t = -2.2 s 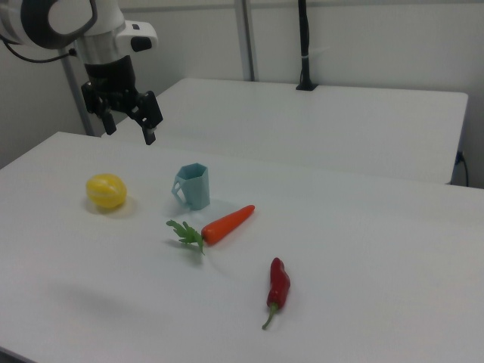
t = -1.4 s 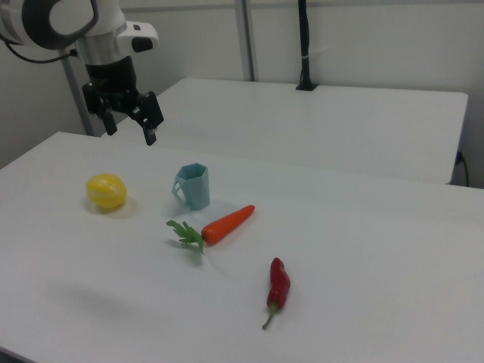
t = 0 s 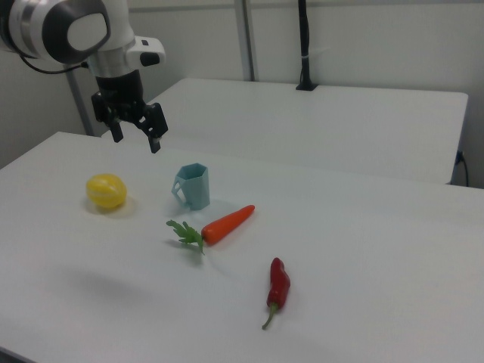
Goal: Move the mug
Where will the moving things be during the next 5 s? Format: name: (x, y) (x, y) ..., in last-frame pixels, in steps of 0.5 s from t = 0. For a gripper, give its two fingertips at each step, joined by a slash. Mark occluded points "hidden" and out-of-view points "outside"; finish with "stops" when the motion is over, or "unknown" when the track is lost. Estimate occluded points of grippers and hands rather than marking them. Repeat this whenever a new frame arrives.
light blue hexagonal mug: (192, 186) (192, 186) (192, 186) (192, 186) (192, 186) (192, 186) (192, 186) (194, 183) (196, 181) (196, 178) (177, 172)
gripper: (157, 151)/(124, 142) (167, 153)/(139, 142) (173, 159)/(149, 146) (183, 180)/(161, 168) (192, 194)/(171, 183) (194, 204)/(175, 196) (193, 205)/(180, 200) (192, 200)/(184, 197) (191, 199)/(186, 197) (193, 195)/(187, 192) (188, 168)/(183, 165)

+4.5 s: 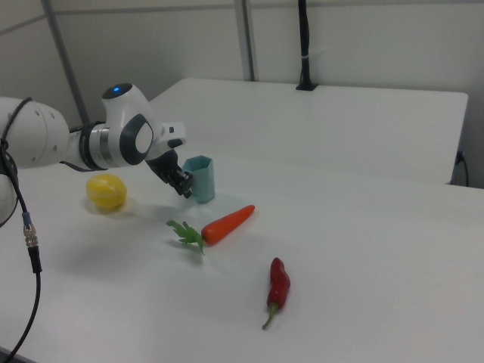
light blue hexagonal mug: (197, 178) (178, 172) (160, 166) (141, 173) (129, 225) (138, 243) (145, 258) stops
gripper: (192, 196)/(187, 194) (190, 171)/(184, 169) (160, 151)/(153, 149) (129, 186)/(120, 184) (122, 244)/(113, 242) (136, 273)/(127, 272) (139, 275)/(130, 274) (142, 279)/(126, 276) (144, 270)/(113, 260) (134, 198)/(103, 189) (113, 155)/(84, 143)

